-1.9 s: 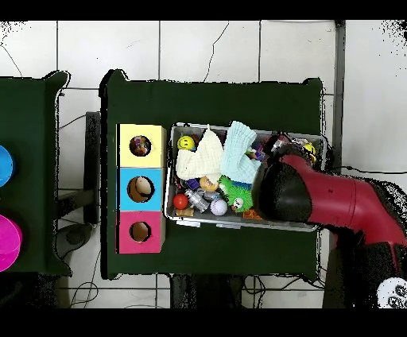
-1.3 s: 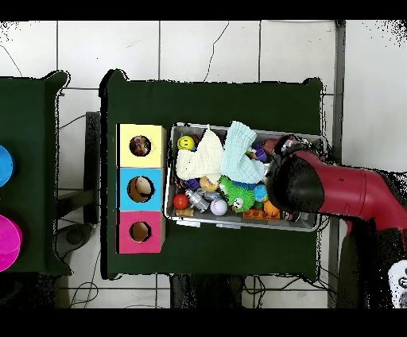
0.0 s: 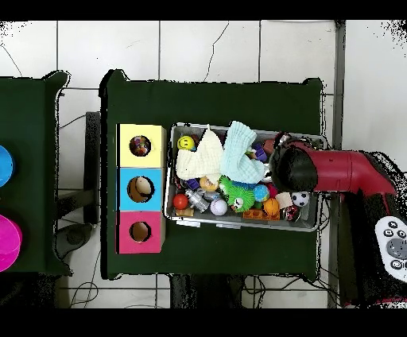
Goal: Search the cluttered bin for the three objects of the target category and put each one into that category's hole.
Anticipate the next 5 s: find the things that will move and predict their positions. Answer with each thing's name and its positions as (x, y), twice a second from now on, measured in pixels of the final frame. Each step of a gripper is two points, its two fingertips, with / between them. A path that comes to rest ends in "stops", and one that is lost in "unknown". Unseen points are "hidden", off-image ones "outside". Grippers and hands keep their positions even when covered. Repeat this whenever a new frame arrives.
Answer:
gripper: (289, 134)/(301, 140) (286, 130)/(298, 135) (287, 127)/(298, 132) (289, 123)/(300, 128) (291, 122)/(303, 126) (290, 126)/(302, 130) (290, 127)/(302, 131) (291, 129)/(302, 132) (291, 130)/(303, 134) (293, 136)/(305, 139) (290, 148)/(301, 152)

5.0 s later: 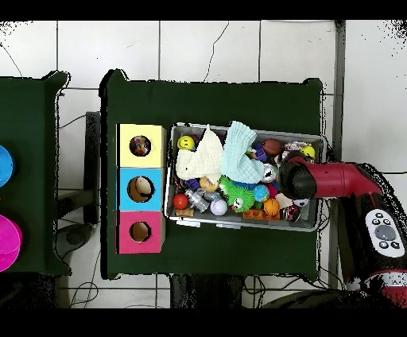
crumpled patterned wrapper: (293, 151) (293, 151) (293, 151) (293, 151) (295, 155) (290, 165) (261, 166) (216, 165) hidden hidden hidden
gripper: (290, 148)/(301, 152) (288, 149)/(299, 152) (292, 149)/(292, 149) (289, 148)/(289, 148) (295, 153)/(295, 153) (290, 167)/(290, 167) (259, 164)/(259, 164) (222, 159)/(222, 159) (196, 158)/(196, 158) (160, 152)/(160, 152) (134, 156)/(134, 156)

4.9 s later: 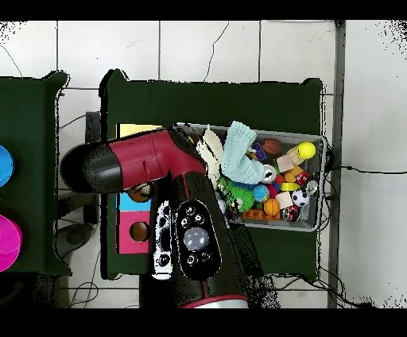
gripper: (141, 154)/(141, 154) (129, 160)/(129, 160) (130, 153)/(130, 153) (137, 142)/(137, 142) (149, 140)/(149, 140) (149, 139)/(149, 139) (139, 137)/(152, 140) (140, 137)/(153, 140) (154, 138)/(166, 141) (167, 132)/(180, 136) (189, 123)/(203, 127)

